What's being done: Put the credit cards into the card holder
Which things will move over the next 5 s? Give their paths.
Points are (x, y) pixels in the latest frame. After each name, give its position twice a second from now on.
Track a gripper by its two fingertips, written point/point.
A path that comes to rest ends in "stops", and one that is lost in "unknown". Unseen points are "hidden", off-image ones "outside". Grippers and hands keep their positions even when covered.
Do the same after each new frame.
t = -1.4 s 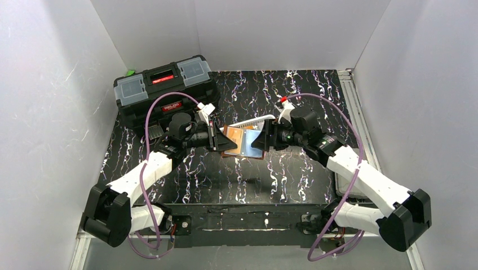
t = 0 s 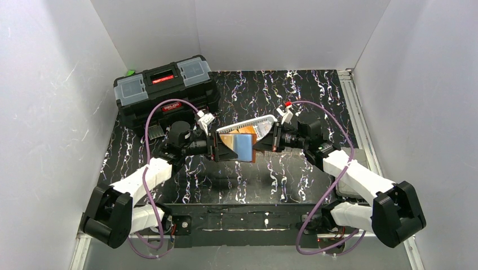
brown open card holder: (238, 147) (238, 149) (238, 151) (239, 153) (239, 155) (239, 157) (240, 159) (240, 161) (241, 164) (241, 166) (241, 168)
left gripper: (238, 155)/(234, 157) (237, 155)/(232, 158) (236, 155)/(230, 159) (235, 156)/(229, 159) (234, 156)/(227, 160) (233, 156)/(225, 161) (232, 156)/(224, 162) (231, 156)/(222, 162) (230, 156)/(220, 163) stops
right gripper: (253, 145)/(256, 148) (254, 144)/(256, 147) (254, 143)/(256, 145) (255, 142)/(256, 144) (256, 141)/(257, 143) (256, 140)/(257, 141) (257, 138)/(257, 140) (257, 137)/(257, 138) (258, 136)/(257, 137) stops

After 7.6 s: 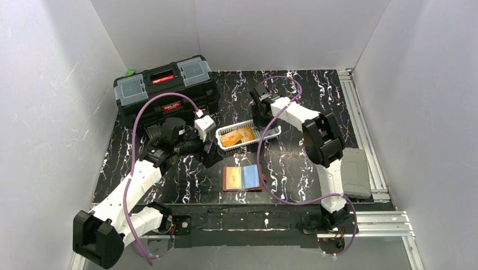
right gripper: (262, 128)/(258, 126) (261, 129)/(256, 127) (260, 130)/(255, 129) (256, 132)/(250, 130) (252, 132)/(247, 130) (249, 132)/(244, 129) (246, 132)/(241, 129) stops

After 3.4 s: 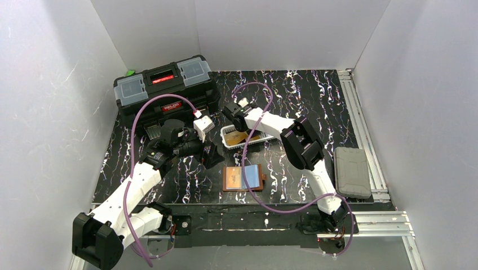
right gripper: (244, 132)/(239, 130) (245, 132)/(239, 130) (245, 133)/(240, 130) (245, 133)/(240, 131) (246, 133)/(241, 131) (246, 133)/(241, 131) (247, 133)/(242, 131) (248, 132)/(243, 131) (250, 132)/(245, 131) (252, 132)/(247, 130) (254, 131)/(249, 129)

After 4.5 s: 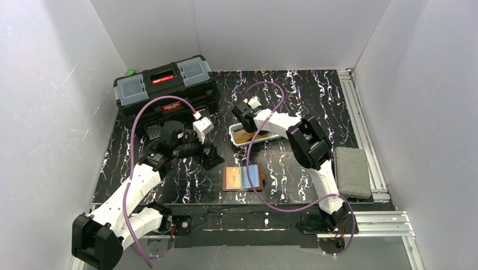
right gripper: (252, 132)/(246, 131) (254, 131)/(249, 129) (257, 131)/(252, 128) (262, 132)/(257, 129) (268, 133)/(263, 130) (273, 134)/(268, 131) (278, 135)/(273, 132) (283, 136)/(279, 132) (289, 137)/(284, 133) stops

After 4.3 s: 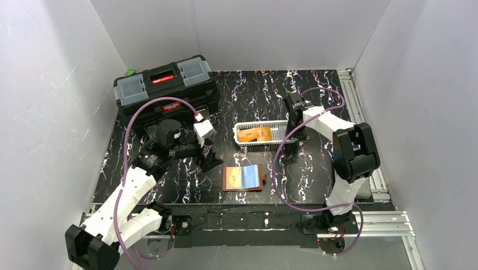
left gripper: (223, 162)/(205, 172) (224, 160)/(207, 170) (225, 158)/(210, 167) (227, 156)/(212, 164) (228, 154)/(215, 161) (229, 152)/(217, 159) (231, 150)/(220, 156) (232, 148)/(222, 153) (233, 146)/(225, 150) (235, 144)/(227, 147) (236, 142)/(230, 145)
right gripper: (292, 137)/(288, 134) (291, 137)/(286, 133) (289, 137)/(284, 133) (288, 137)/(283, 133) (286, 137)/(281, 133) (285, 137)/(280, 133) (283, 137)/(278, 133) (282, 137)/(277, 133) (280, 137)/(275, 133) stops

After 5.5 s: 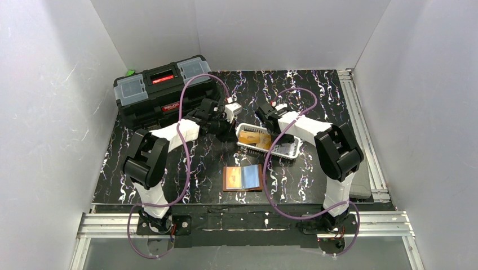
left gripper: (238, 139)/(232, 142) (240, 140)/(234, 142) (242, 140)/(236, 142) (244, 140)/(237, 141) (246, 140)/(239, 141) (248, 140)/(241, 141) (250, 140)/(242, 141) (252, 140)/(244, 141) (254, 140)/(246, 141) (256, 139)/(248, 141) (267, 127)/(264, 134)

